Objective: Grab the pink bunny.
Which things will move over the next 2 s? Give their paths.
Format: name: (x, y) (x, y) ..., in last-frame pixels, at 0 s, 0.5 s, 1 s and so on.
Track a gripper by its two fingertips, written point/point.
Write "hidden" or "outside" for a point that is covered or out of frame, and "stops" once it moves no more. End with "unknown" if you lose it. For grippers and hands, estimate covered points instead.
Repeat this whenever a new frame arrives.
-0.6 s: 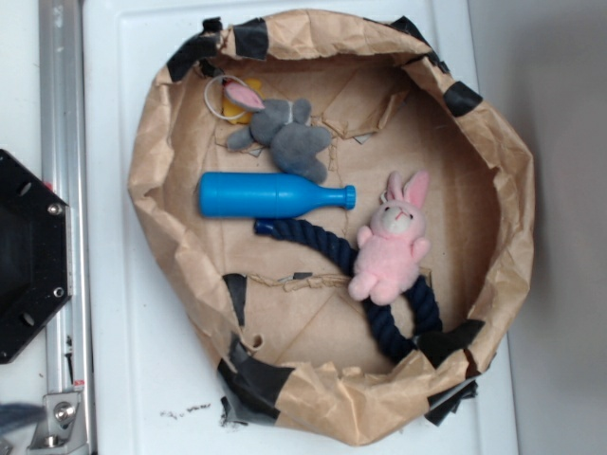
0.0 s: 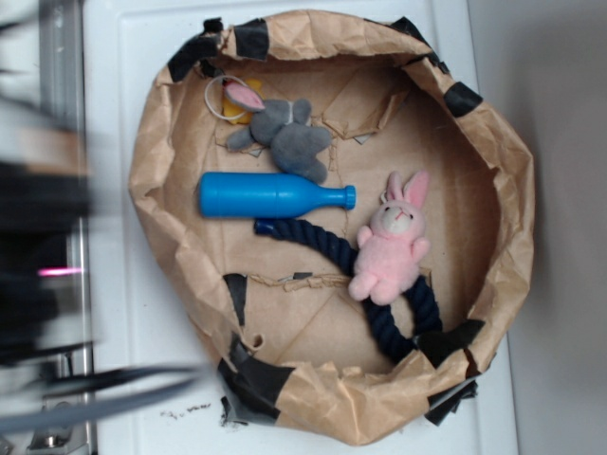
pink plush bunny: (391, 243) (391, 243) (393, 242) (379, 240) (353, 242)
black robot gripper: outside (290, 197)/(318, 250) (368, 196)/(408, 230) (362, 198)/(400, 228) (341, 203)/(381, 239)

